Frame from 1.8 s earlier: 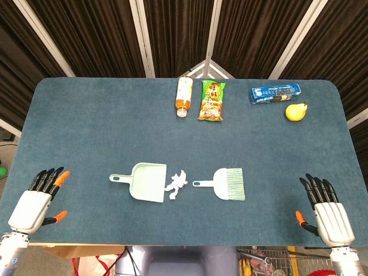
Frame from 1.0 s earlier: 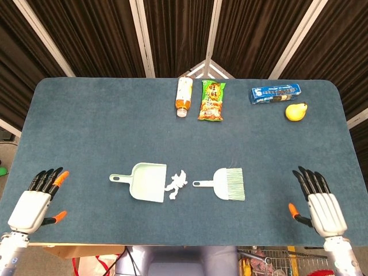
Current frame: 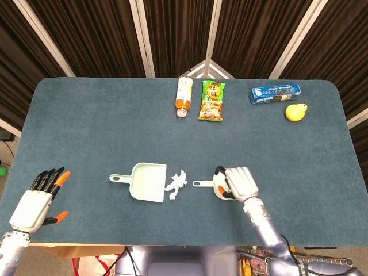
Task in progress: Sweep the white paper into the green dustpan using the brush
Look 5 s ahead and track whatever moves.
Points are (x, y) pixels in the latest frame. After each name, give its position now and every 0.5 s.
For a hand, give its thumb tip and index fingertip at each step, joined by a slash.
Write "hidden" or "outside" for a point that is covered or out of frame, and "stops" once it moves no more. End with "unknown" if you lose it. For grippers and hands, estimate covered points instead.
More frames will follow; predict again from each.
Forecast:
small green brush: (226, 184) (226, 184) (226, 184) (226, 184) (225, 184) (221, 182) (217, 176) (219, 168) (222, 163) stops
left hand: (67, 212)/(70, 172) (68, 212)/(70, 172) (68, 212)/(70, 171) (68, 212)/(70, 171) (68, 212)/(70, 171) (68, 212)/(70, 172) (71, 209)/(74, 169) (85, 195)/(90, 163) (102, 186)/(108, 161) (113, 189)/(120, 166) (120, 188)/(125, 166)
right hand: (219, 187)/(216, 172) (213, 189)/(211, 174) (208, 190)/(207, 176) (207, 189)/(206, 176) (207, 188)/(205, 177) (206, 184)/(204, 173) (211, 172)/(210, 161) (220, 163)/(219, 151) (226, 159)/(225, 147) (228, 158)/(227, 146) (229, 160)/(227, 148)

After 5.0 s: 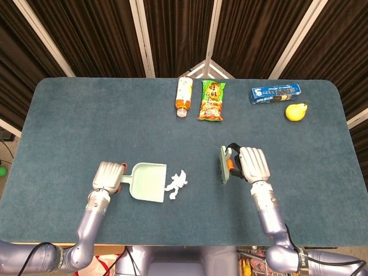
green dustpan: (145, 182) (149, 183) (151, 185) (154, 186) (157, 186) (159, 186) (160, 185) (162, 186) stops
small green brush: (225, 164) (225, 166) (216, 175) (202, 182) (183, 187) (186, 180) (198, 182) (194, 193) (189, 194) (177, 199) (169, 192)
crumpled white paper: (177, 183) (177, 183) (177, 183) (179, 183) (170, 187) (166, 189) (168, 188) (169, 189) (170, 189) (165, 189) (164, 189)
left hand: (120, 188)/(125, 166) (124, 189)/(129, 167) (126, 189)/(132, 169) (129, 191)/(136, 170) (133, 191)/(139, 170) (134, 191)/(140, 170) (136, 192)/(141, 171) (138, 194)/(143, 172) stops
right hand: (229, 160)/(227, 148) (228, 160)/(228, 148) (217, 171)/(216, 159) (200, 183)/(197, 173) (179, 187)/(177, 177) (182, 178)/(180, 168) (195, 179)/(192, 169) (192, 189)/(190, 179) (183, 192)/(180, 183) (171, 193)/(169, 184) (166, 184)/(164, 175)

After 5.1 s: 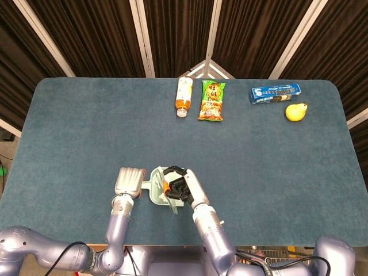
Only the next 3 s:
small green brush: (167, 190) (182, 182) (204, 168) (239, 154) (253, 186) stops
left hand: (140, 194)/(144, 172) (141, 196)/(145, 170) (136, 189)/(141, 158) (114, 181)/(117, 148) (98, 186)/(99, 146) (84, 197)/(85, 158) (75, 204)/(77, 164)
right hand: (165, 182)/(163, 172) (179, 174)/(178, 164) (204, 160)/(203, 151) (244, 146)/(245, 135) (265, 154)/(263, 147) (269, 177)/(269, 153) (272, 190)/(273, 158)

